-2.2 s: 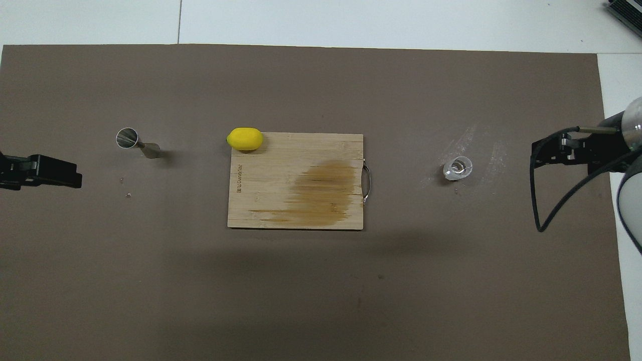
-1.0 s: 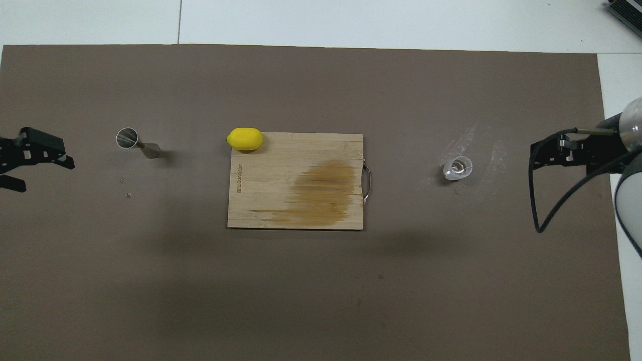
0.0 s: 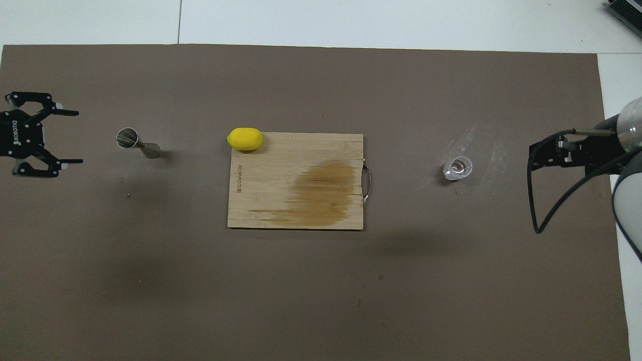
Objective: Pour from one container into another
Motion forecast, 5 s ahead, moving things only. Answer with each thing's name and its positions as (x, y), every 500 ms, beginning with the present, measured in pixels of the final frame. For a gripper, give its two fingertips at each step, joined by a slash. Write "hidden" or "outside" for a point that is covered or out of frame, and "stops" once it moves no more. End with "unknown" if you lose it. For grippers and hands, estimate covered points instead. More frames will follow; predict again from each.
metal jigger: (137, 143) (137, 143) (137, 143) (137, 143) (137, 143) (137, 143) (137, 143) (137, 143) (137, 143) (137, 143) (152, 123)
robot's left gripper: (74, 114)/(79, 158) (65, 129)/(90, 162) (74, 141)/(105, 166) (110, 144)/(142, 163) (105, 139)/(138, 156) (98, 132)/(133, 147) (105, 127)/(139, 140) (108, 127)/(137, 138) (112, 126)/(139, 137) (119, 127)/(137, 134) (121, 106)/(141, 114)
robot's right gripper: (586, 171)/(533, 164) (589, 175)/(536, 170) (588, 168)/(540, 157) (553, 161)/(521, 131) (520, 164)/(502, 124) (500, 171)/(490, 133) (491, 181)/(488, 145) (482, 185)/(480, 151) (472, 186)/(470, 151) (469, 185)/(467, 151) (459, 186)/(457, 153)

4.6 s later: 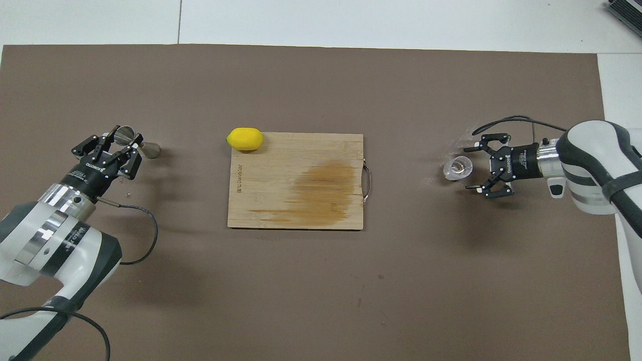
metal jigger: (136, 142) (156, 118) (195, 105) (266, 122) (314, 142) (335, 148) (338, 151) (337, 153) (338, 155) stops
small clear glass: (457, 168) (457, 168) (457, 168) (457, 168) (457, 168) (457, 168) (457, 169) (455, 169) (452, 168) (443, 160) (422, 148)
robot's left gripper: (119, 127)/(137, 134) (127, 100)/(148, 108) (184, 85)/(204, 97) (265, 106)/(282, 122) (311, 125)/(326, 141) (333, 131)/(347, 147) (335, 135)/(349, 150) (335, 137)/(349, 152) (333, 137)/(350, 155) (323, 136)/(349, 163) (324, 136)/(354, 164)
robot's right gripper: (467, 185)/(465, 152) (458, 186)/(456, 152) (456, 188)/(453, 155) (455, 189)/(453, 155) (455, 189)/(452, 156) (452, 187)/(449, 159) (451, 185)/(448, 161) (449, 182)/(447, 162) (445, 179)/(443, 160) (436, 171)/(433, 152) (417, 162)/(415, 142)

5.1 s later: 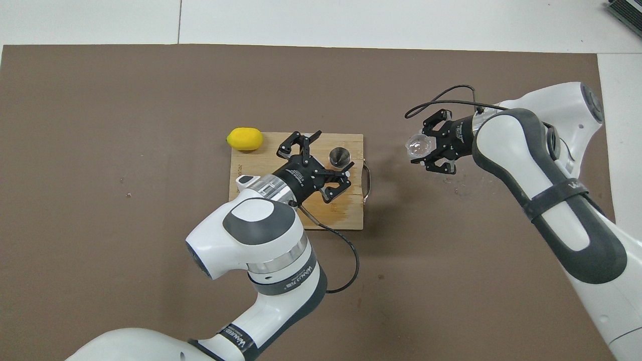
small clear glass: (418, 146) (395, 135) (375, 139) (361, 150) (357, 154) (356, 154) stops
robot's left gripper: (319, 131)/(349, 159) (271, 85)/(303, 115) (269, 67)/(291, 109) (261, 65)/(264, 108) (219, 68)/(207, 107) (192, 95)/(160, 121) (152, 117)/(110, 131) (111, 147)/(65, 149) (115, 168)/(67, 167) (91, 167)/(39, 167) (82, 176)/(28, 176)
robot's right gripper: (413, 160)/(412, 140) (394, 150)/(394, 130) (377, 154)/(376, 133) (364, 164)/(360, 144) (367, 165)/(361, 145) (369, 162)/(363, 142) (366, 159)/(360, 139) stops

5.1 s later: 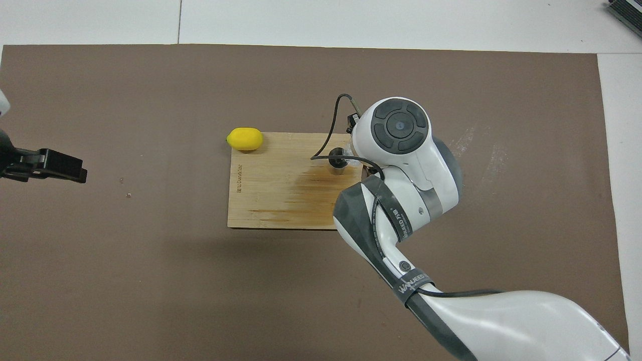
small clear glass: (352, 155) (352, 154) (352, 152) (353, 151) (363, 141) (395, 129) (424, 138) (445, 152) (452, 160) stops
robot's right gripper: (367, 159)/(358, 140) (364, 159)/(356, 140) (365, 158)/(358, 138) (363, 157)/(357, 136) (368, 152)/(363, 132) (393, 143)/(390, 122) (417, 151)/(416, 131) (441, 162)/(440, 144) (445, 171)/(443, 153) (442, 174)/(441, 155) (453, 176)/(453, 142)

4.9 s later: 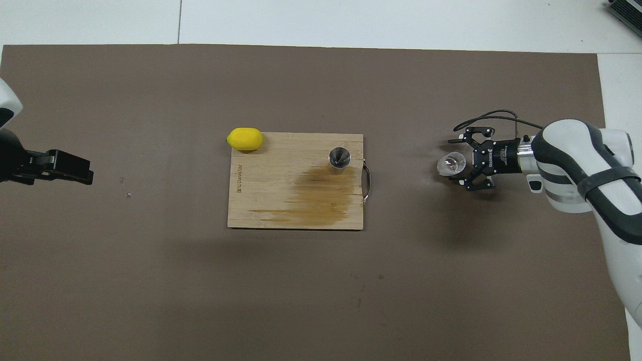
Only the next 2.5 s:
robot's right gripper: (450, 177)/(449, 143) (478, 180)/(470, 146) (497, 178)/(473, 151) (491, 177)/(455, 162) (543, 164)/(497, 149) (593, 155)/(539, 139)

